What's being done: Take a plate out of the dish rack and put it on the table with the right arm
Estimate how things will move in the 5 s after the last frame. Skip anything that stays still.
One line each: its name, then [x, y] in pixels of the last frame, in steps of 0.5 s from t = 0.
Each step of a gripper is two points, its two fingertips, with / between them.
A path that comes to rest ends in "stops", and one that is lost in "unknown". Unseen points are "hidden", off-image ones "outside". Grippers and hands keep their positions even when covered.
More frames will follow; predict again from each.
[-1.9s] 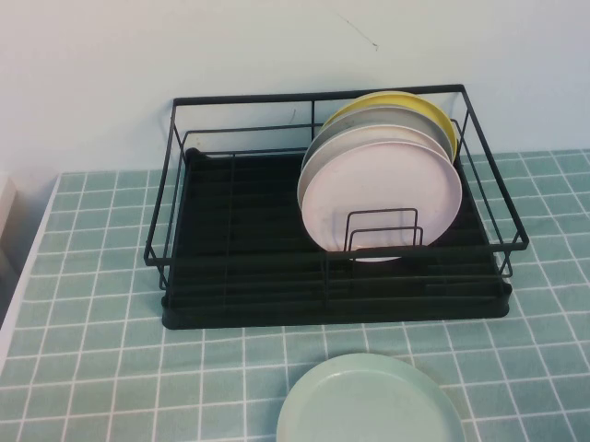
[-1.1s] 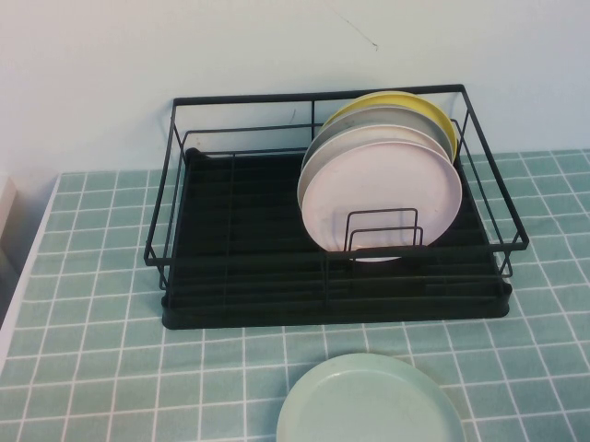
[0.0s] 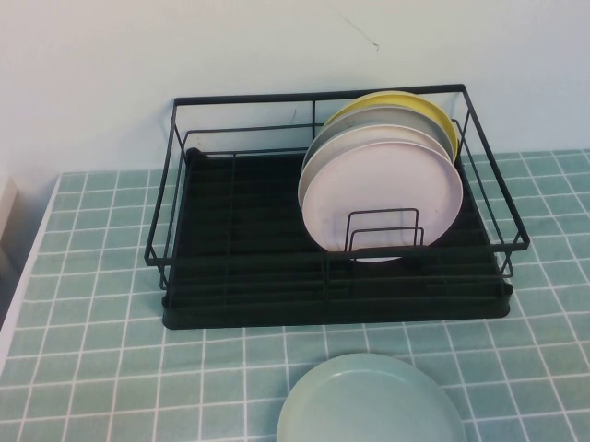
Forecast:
pink plate: [382, 201] [382, 201] [382, 201] [382, 201] [382, 201] [382, 201] [401, 122] [392, 259] [383, 396] [373, 413] [375, 414]
robot's right gripper: outside outside [527, 145]/[527, 145] [429, 155]/[432, 120] [410, 164]/[413, 134] [406, 169]/[409, 145] [445, 60]/[448, 52] [496, 293]/[501, 289] [449, 363]/[454, 361] [436, 366]/[440, 363] [430, 367]/[439, 356]

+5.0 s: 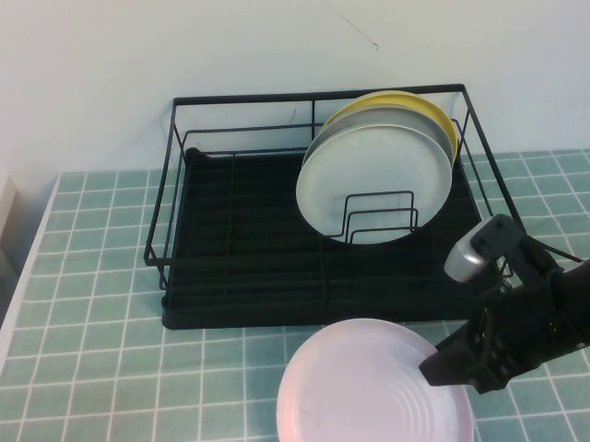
pink plate: [375, 414] [373, 426] [372, 433] stops
robot's right gripper: [430, 367]/[439, 356] [442, 338]/[454, 309] [504, 249]/[504, 248] outside outside outside outside stops

